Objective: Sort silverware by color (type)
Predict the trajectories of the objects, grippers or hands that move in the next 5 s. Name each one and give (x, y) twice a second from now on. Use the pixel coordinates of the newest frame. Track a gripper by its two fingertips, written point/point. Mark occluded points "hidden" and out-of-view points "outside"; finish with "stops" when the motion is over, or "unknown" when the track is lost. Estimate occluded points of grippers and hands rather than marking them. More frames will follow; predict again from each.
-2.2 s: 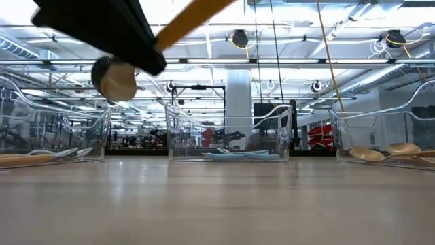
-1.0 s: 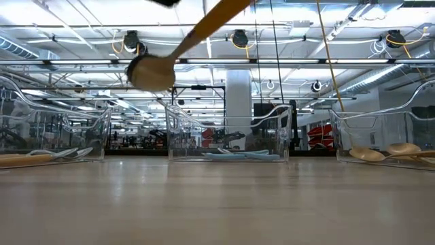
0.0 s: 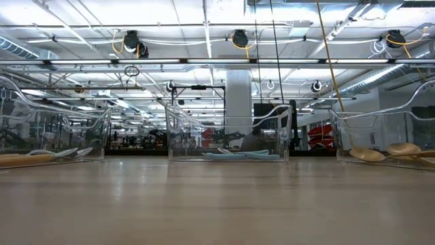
metal spoon with wooden handle: hidden hidden hidden hidden hidden hidden hidden (100, 12) (66, 34) (36, 79) (32, 99)
robot's left gripper: outside outside outside outside outside outside outside (97, 27)/(99, 27) (67, 43)/(69, 43) (18, 95)/(20, 94) (15, 112)/(18, 112)

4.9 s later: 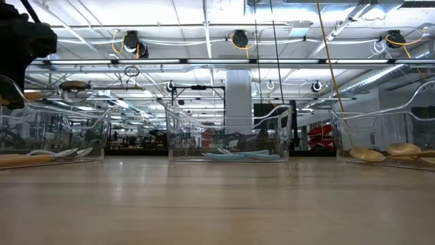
metal spoon with wooden handle: (33, 95) (31, 112) (27, 152) stops
robot's left gripper: (15, 109)/(17, 108) (5, 129)/(8, 129) (7, 128)/(15, 128) (30, 118)/(36, 118) (84, 59)/(88, 55) (127, 54)/(130, 51) (205, 42)/(205, 42) (218, 43)/(218, 43) (240, 36)/(240, 36) (192, 49)/(192, 49) (138, 22)/(138, 22)
robot's right gripper: outside outside outside outside outside outside (408, 4)/(408, 5) (401, 13)/(401, 13) outside (405, 20)/(405, 20) (415, 26)/(415, 26)

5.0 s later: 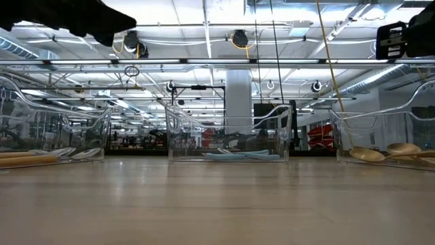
robot's left gripper: (138, 22)/(138, 22) (116, 18)/(116, 18) (110, 33)/(110, 33) (93, 49)/(93, 48) (90, 47)/(90, 47) (96, 52)/(96, 52) (97, 55)/(97, 55) (96, 55)/(96, 55) (99, 59)/(99, 59) (92, 52)/(92, 52) (97, 56)/(97, 56)
robot's right gripper: (415, 26)/(415, 26) (409, 35)/(409, 35) (399, 38)/(399, 38) (389, 47)/(389, 47) (374, 54)/(374, 54) (355, 66)/(355, 66) (352, 66)/(352, 66) (350, 60)/(350, 60) stops

